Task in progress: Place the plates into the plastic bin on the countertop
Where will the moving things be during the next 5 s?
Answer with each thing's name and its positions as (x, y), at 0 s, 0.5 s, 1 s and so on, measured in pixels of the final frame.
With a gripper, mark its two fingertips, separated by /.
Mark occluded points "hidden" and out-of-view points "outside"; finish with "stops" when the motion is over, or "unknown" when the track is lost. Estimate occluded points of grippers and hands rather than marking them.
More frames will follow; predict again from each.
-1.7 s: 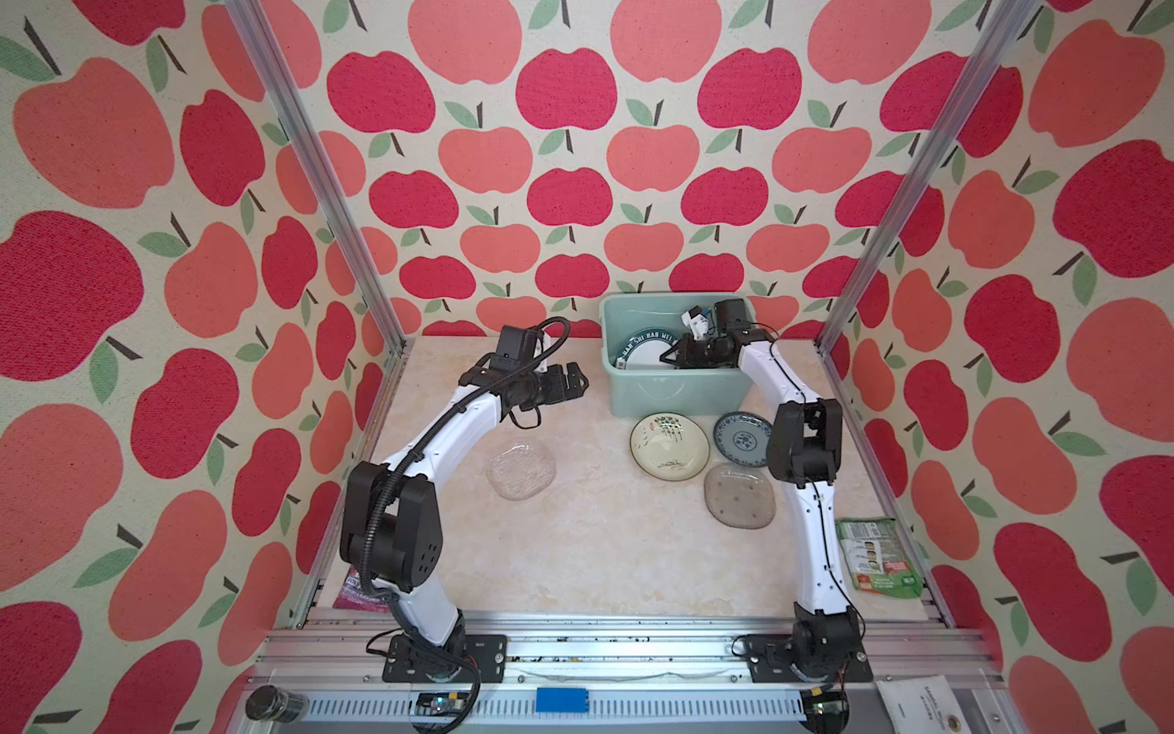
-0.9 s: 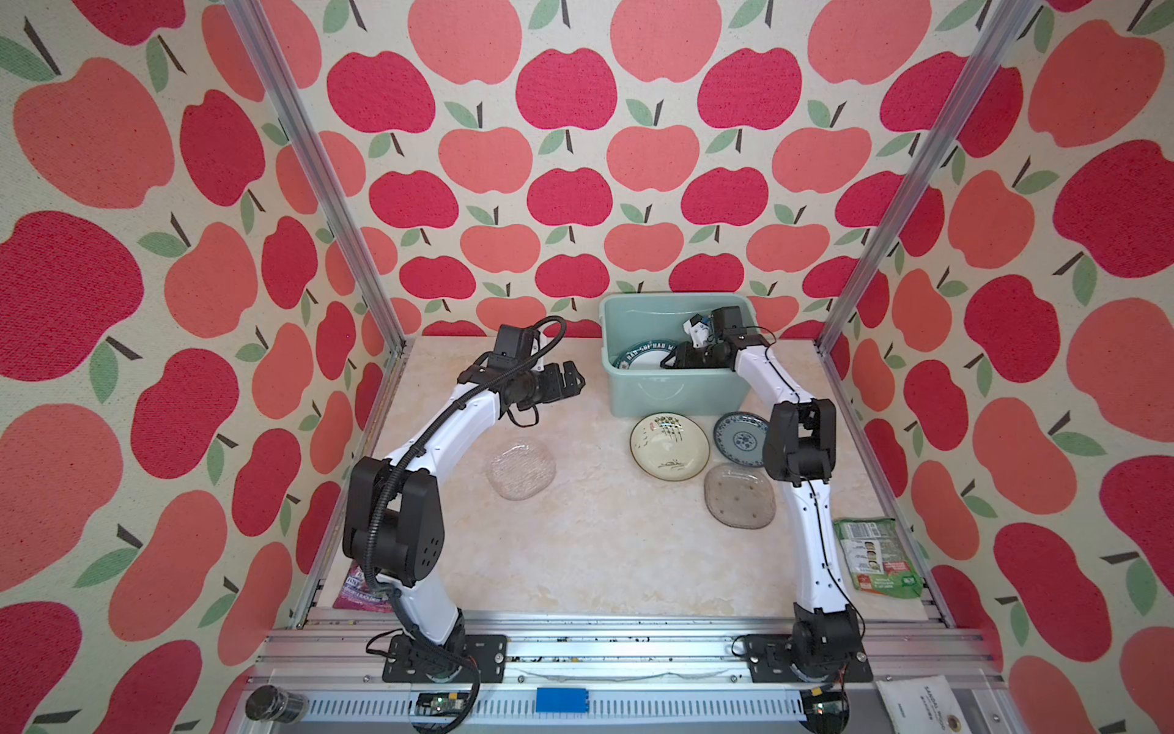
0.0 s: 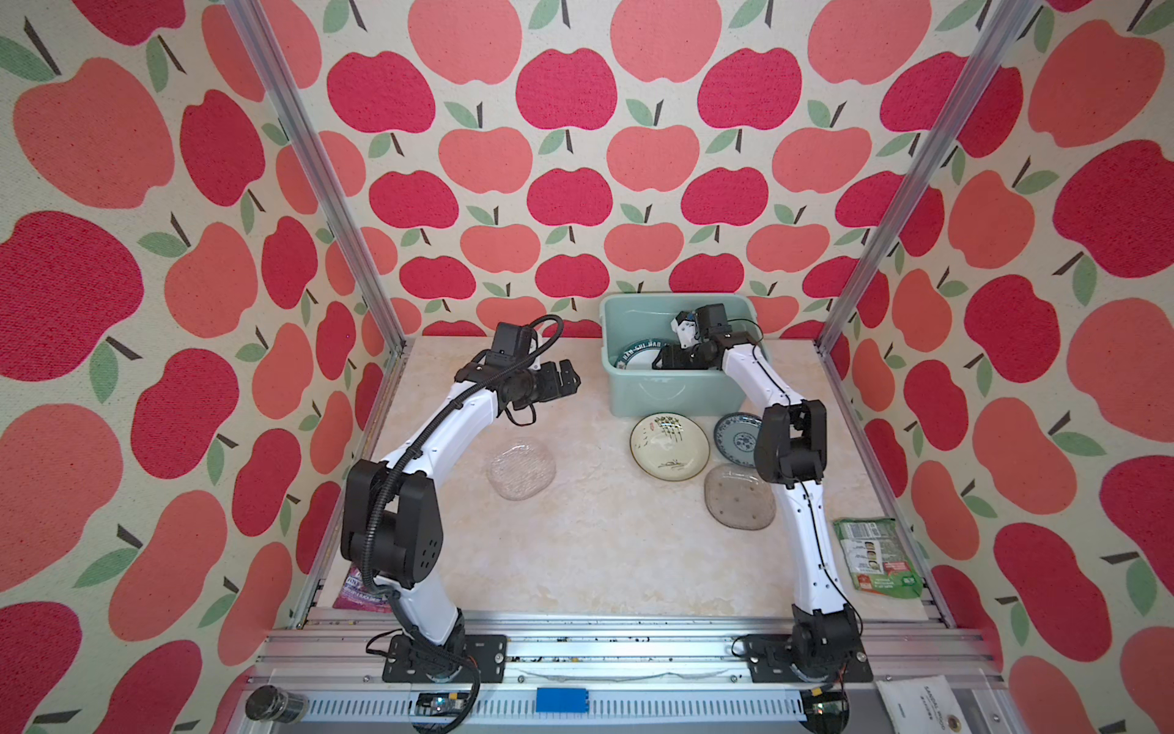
robot's left gripper: (541, 392)/(579, 380) (533, 391)/(572, 379) (528, 385)/(568, 372) (519, 379)/(562, 367) (546, 424)/(590, 411) (585, 466)/(626, 449) (599, 460)/(634, 443) (603, 459)/(634, 442) (613, 454)/(644, 442) (623, 453)/(652, 443) (628, 453)/(653, 443)
robot's right gripper: (654, 366)/(675, 367) (661, 361)/(689, 361) (667, 336)/(697, 335) (669, 309)/(702, 308) (703, 365)/(736, 364) (714, 445)/(743, 452) (707, 443)/(730, 457) (700, 446)/(720, 461) (689, 441)/(709, 455) (679, 444)/(698, 457) (674, 435)/(691, 449)

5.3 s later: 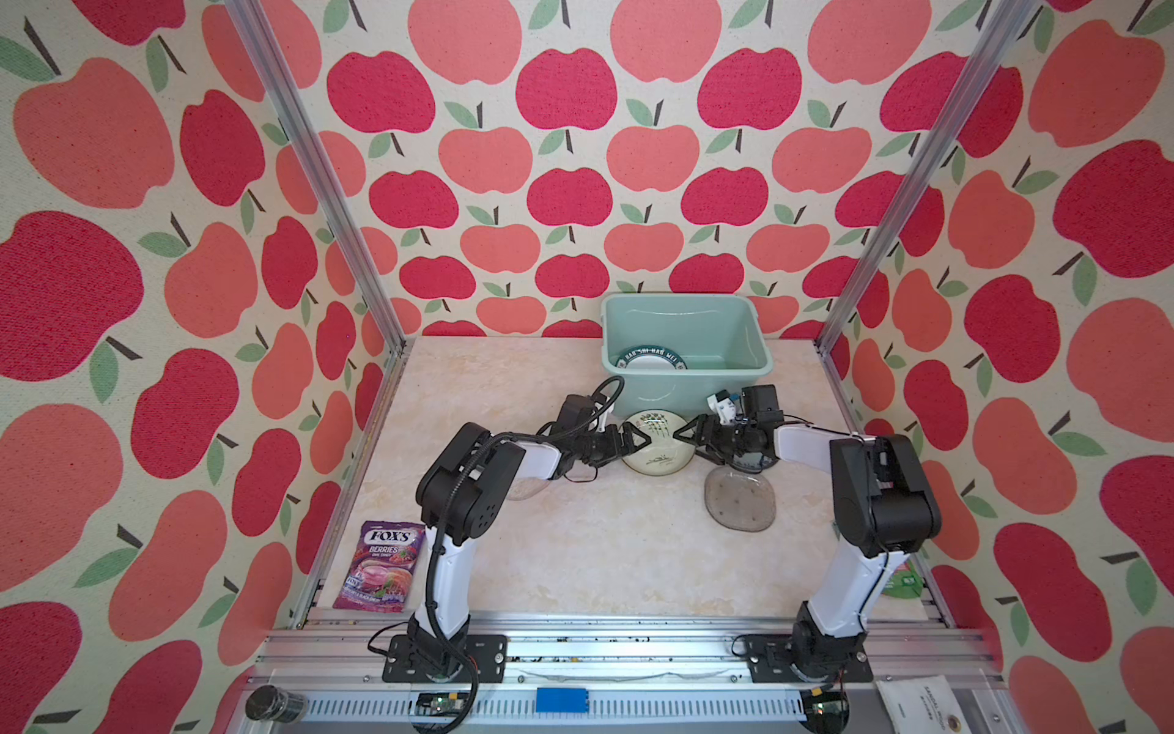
cream floral plate: (657, 442) (653, 439) (654, 441) (655, 442) (664, 445) (687, 457) (708, 439) (699, 378) (678, 331) (661, 325) (654, 346)
robot's left gripper: (626, 452)/(651, 441) (625, 451)/(650, 440) (625, 450)/(650, 439) (625, 451)/(649, 440) (622, 445)/(646, 434) (609, 417)/(640, 413) (543, 437)/(583, 438) (519, 434)/(565, 438) (544, 384)/(592, 388) (554, 374)/(599, 373) (556, 379)/(599, 377)
robot's right gripper: (673, 435)/(687, 448) (669, 431)/(679, 442) (672, 443)/(680, 450) (676, 445)/(681, 448) (687, 446)/(691, 448) (718, 459)/(723, 461) (743, 452)/(748, 454) (735, 389)/(739, 392) (707, 319)/(711, 322) (686, 324)/(690, 326) (678, 347)/(681, 349)

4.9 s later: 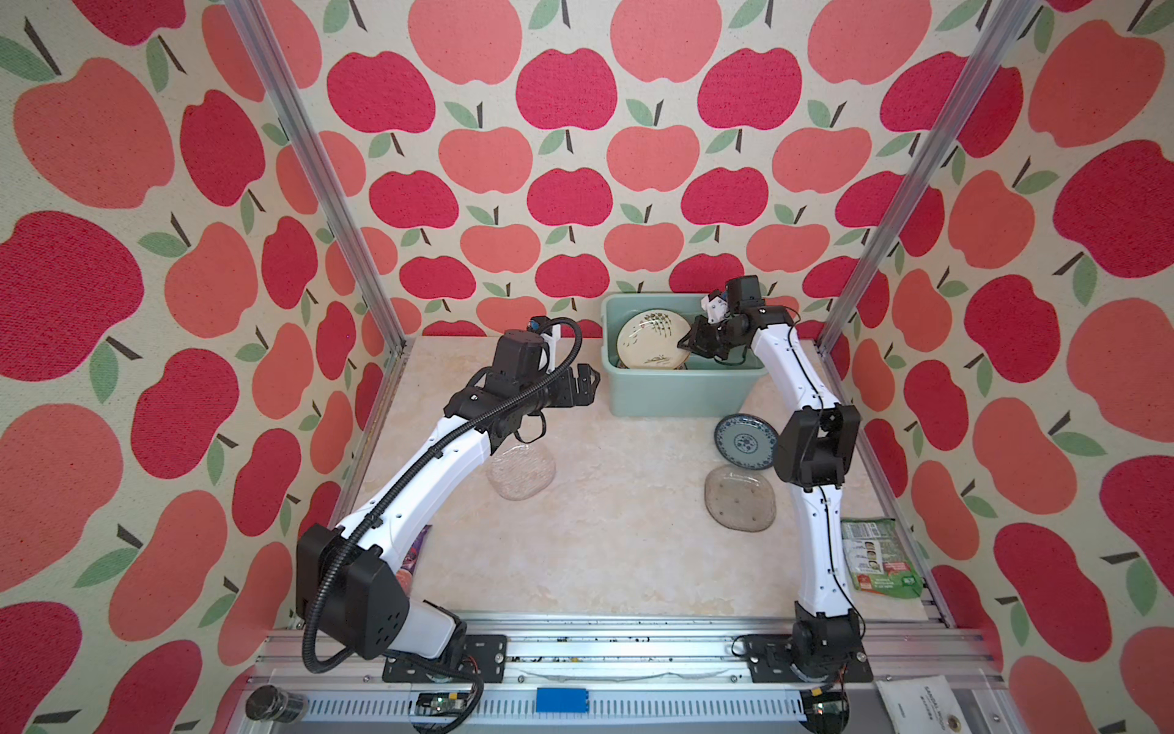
robot's left gripper: (555, 378)/(598, 377) (559, 382)/(601, 380) (560, 385)/(602, 383) (556, 384)/(598, 381) (552, 381)/(594, 378) (545, 372)/(588, 370) (529, 368)/(576, 368) (582, 407)/(627, 404) (625, 465)/(671, 452) (644, 469)/(686, 456) (642, 468)/(684, 453)
robot's right gripper: (679, 343)/(683, 345) (674, 358)/(678, 361) (674, 363)/(677, 365) (671, 362)/(680, 366) (669, 365)/(685, 370) (674, 355)/(696, 360) (685, 330)/(710, 335) (738, 351)/(768, 357) (777, 440)/(805, 458) (788, 454)/(807, 477) (774, 458)/(786, 480)

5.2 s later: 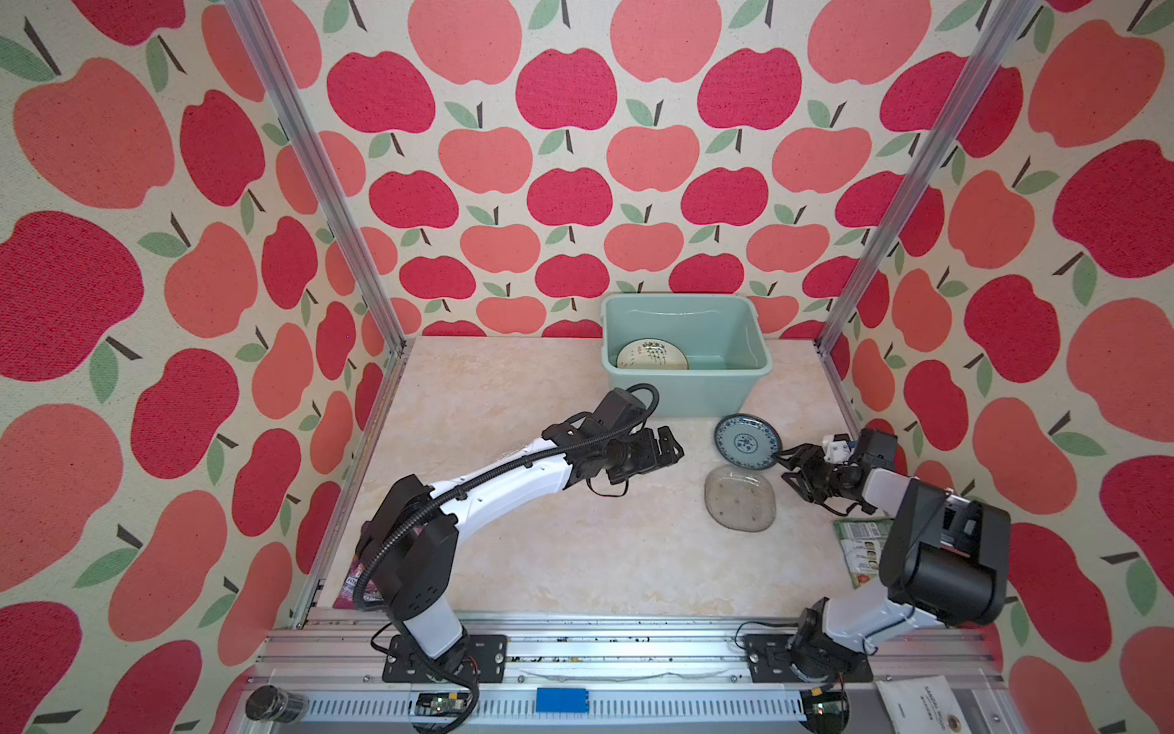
blue patterned plate: (747, 440) (747, 440) (744, 440) (739, 439) (738, 440) (746, 436) (749, 425) (738, 391) (713, 350) (685, 346) (666, 346)
robot's left gripper: (641, 467)/(682, 452) (636, 467)/(677, 451) (634, 465)/(674, 449) (635, 464)/(676, 448) (632, 461)/(672, 444) (620, 443)/(662, 429) (567, 448)/(608, 435) (542, 439)/(575, 421) (543, 406)/(569, 381) (553, 388)/(580, 361) (562, 389)/(588, 361)
robot's right gripper: (773, 455)/(783, 475) (764, 453)/(771, 470) (759, 447)/(764, 461) (756, 439)/(762, 451) (755, 453)/(756, 455) (771, 442)/(772, 444) (773, 441)/(776, 443) (767, 398)/(769, 400) (741, 343)/(744, 345) (707, 330)/(709, 331) (681, 346)/(684, 347)

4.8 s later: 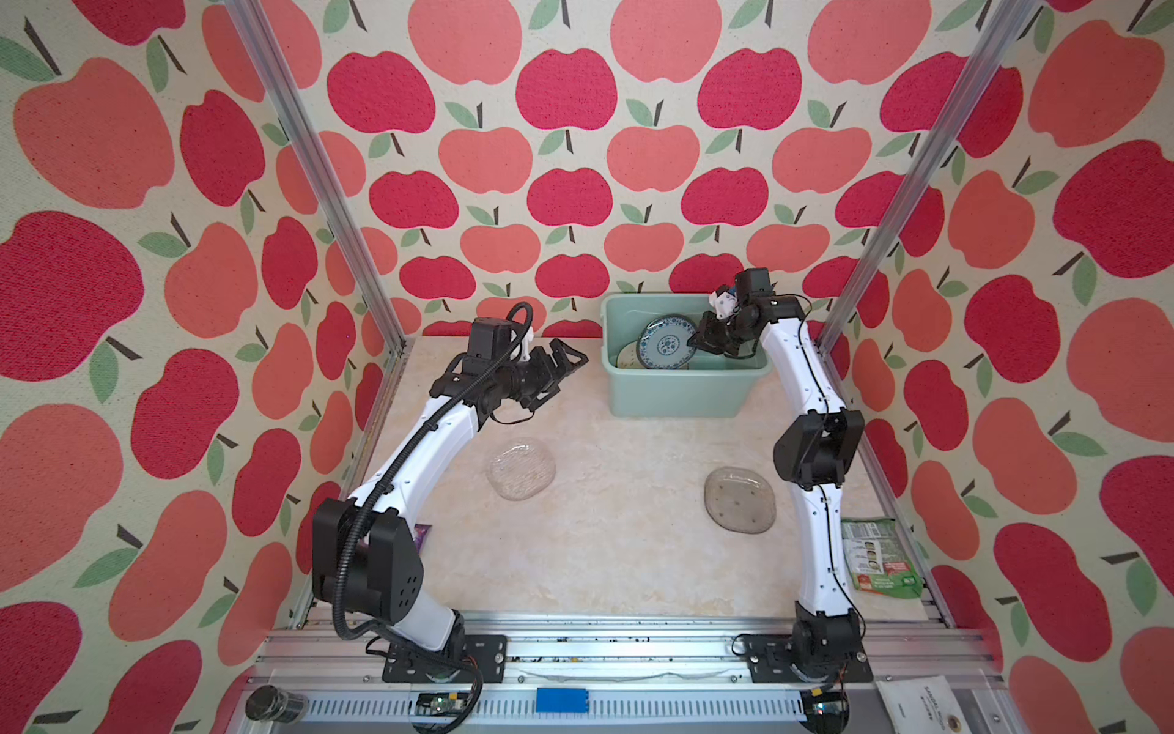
blue patterned plate: (668, 343) (662, 350) (657, 358) stops
robot's left gripper: (560, 387)/(586, 359) (565, 390)/(591, 362) (568, 393)/(594, 365) (572, 390)/(599, 362) (564, 379)/(592, 352) (541, 378)/(571, 353) (576, 425)/(615, 408) (647, 482)/(695, 477) (671, 493)/(716, 487) stops
robot's right gripper: (689, 342)/(691, 343) (675, 352)/(677, 353) (667, 358)/(675, 362) (662, 364)/(678, 371) (660, 353)/(693, 360) (665, 338)/(703, 344) (710, 385)/(752, 388) (748, 474)/(785, 494) (763, 493)/(796, 515) (764, 500)/(790, 516) (764, 506)/(777, 514)

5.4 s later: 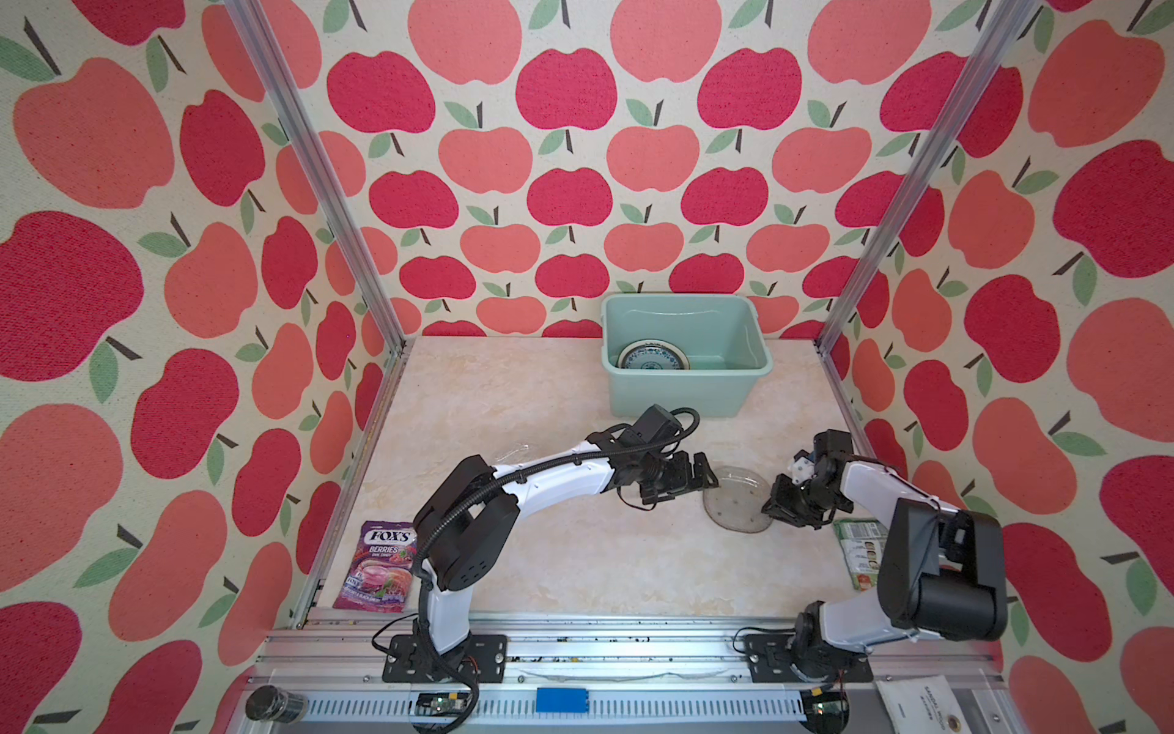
smoky glass plate: (739, 499) (733, 482) (722, 465) (705, 463) (701, 465) (702, 461) (703, 453) (705, 445) (704, 411) (687, 377) (666, 358)
robot's left gripper: (676, 495)/(717, 484) (667, 496)/(708, 484) (661, 474)/(698, 473) (660, 466)/(682, 468) (670, 459)/(673, 459) (668, 457)/(671, 457) (670, 460)/(673, 459) (666, 457)/(676, 455) (607, 395)/(638, 394) (533, 387)/(563, 379) (529, 398)/(557, 387)
robot's right gripper: (762, 510)/(771, 515) (759, 506)/(761, 507) (754, 474)/(755, 475) (733, 478)/(735, 479) (733, 481)/(734, 482) (722, 465)/(734, 472) (716, 454)/(721, 457) (719, 450)/(720, 451) (722, 405)/(724, 406) (704, 336)/(706, 338) (680, 325)/(683, 326)

